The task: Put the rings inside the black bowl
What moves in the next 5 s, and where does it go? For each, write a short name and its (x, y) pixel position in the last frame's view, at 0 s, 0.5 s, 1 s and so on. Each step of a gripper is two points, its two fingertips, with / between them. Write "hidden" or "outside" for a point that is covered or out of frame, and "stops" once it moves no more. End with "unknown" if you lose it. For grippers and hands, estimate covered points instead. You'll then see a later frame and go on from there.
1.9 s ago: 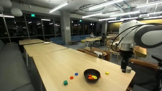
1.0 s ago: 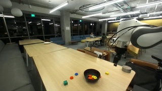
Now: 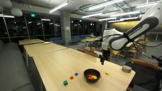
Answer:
black bowl: (92, 75) (92, 75) (92, 75) (91, 75) (88, 75) (85, 75) stops
gripper: (106, 60)/(103, 64) (107, 64)/(106, 69) (105, 71)/(104, 75) (104, 72)/(102, 77) (100, 72)/(97, 75) (101, 71)/(97, 75) (103, 71)/(98, 75) (101, 74)/(96, 77) (102, 75)/(97, 78) stops

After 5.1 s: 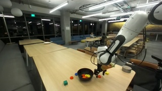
red ring: (99, 77) (100, 77) (100, 76) (96, 70) (90, 68) (84, 73) (82, 76) (82, 76) (82, 76) (82, 76) (81, 77)
gripper: (103, 75)/(97, 78) (103, 75)/(98, 77) (102, 76)/(99, 77) (98, 70)/(96, 71) (90, 68)/(88, 69) (85, 69)/(82, 70) (90, 66)/(86, 68) (101, 65)/(96, 68) (101, 68)/(97, 72) (100, 68)/(95, 72) (96, 70)/(91, 72)

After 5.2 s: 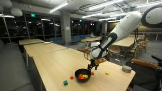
red ring: (92, 74) (92, 74) (92, 74) (92, 74) (92, 74) (92, 74) (93, 73) (93, 72) (91, 69) (85, 66) (82, 68)
gripper: (96, 70)/(90, 72) (96, 70)/(91, 73) (96, 71)/(90, 74) (96, 71)/(90, 73) (97, 71)/(91, 73) (97, 72)/(91, 74) (96, 72)/(91, 74) (95, 73)/(92, 74) (92, 69)/(90, 70) (86, 66)/(84, 67) (81, 68)/(80, 68)

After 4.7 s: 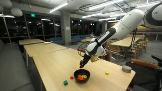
black bowl: (82, 76) (82, 76) (82, 76) (82, 76) (82, 76) (82, 76) (82, 76) (82, 76) (85, 75) (89, 73) (89, 72)
red ring: (79, 78) (79, 78) (79, 78) (79, 78) (79, 78) (79, 78) (79, 78) (79, 78) (82, 76) (86, 74) (86, 74)
red ring: (82, 67) (83, 69) (85, 70) hidden hidden hidden hidden hidden hidden (91, 75) (92, 75)
gripper: (83, 67)/(81, 68) (83, 69)/(82, 70) (86, 71)/(85, 72) (88, 70)/(86, 73) (87, 69)/(87, 73) (85, 68)/(85, 72) (85, 71)/(86, 74) (88, 73)/(88, 75) (90, 72)/(89, 75) (93, 70)/(91, 74) (94, 68)/(91, 72)

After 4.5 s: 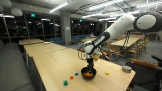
blue ring: (76, 74) (76, 74) (76, 74) (76, 74) (76, 74) (76, 74) (76, 74) (76, 74) (76, 74) (77, 73) (78, 69)
gripper: (93, 70)/(91, 74) (94, 69)/(91, 72) (88, 63)/(84, 66) (82, 65)/(79, 69) (81, 69)/(78, 73) (79, 69)/(77, 73) (79, 71)/(76, 75) (79, 71)/(77, 76) (78, 72)/(76, 76) (78, 73)/(77, 76) (79, 69)/(78, 72)

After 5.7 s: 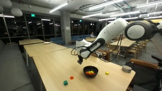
blue ring: (81, 63) (88, 62) (89, 65) (89, 68) (90, 71) (90, 73) stops
gripper: (82, 62)/(81, 64) (89, 61)/(88, 63) (89, 65)/(88, 67) (90, 67)/(89, 69) (88, 65)/(87, 68) (81, 65)/(80, 69) (76, 69)/(75, 74) (74, 73)/(73, 78) (73, 75)/(71, 80) (73, 75)/(72, 81) (72, 77)/(71, 80)

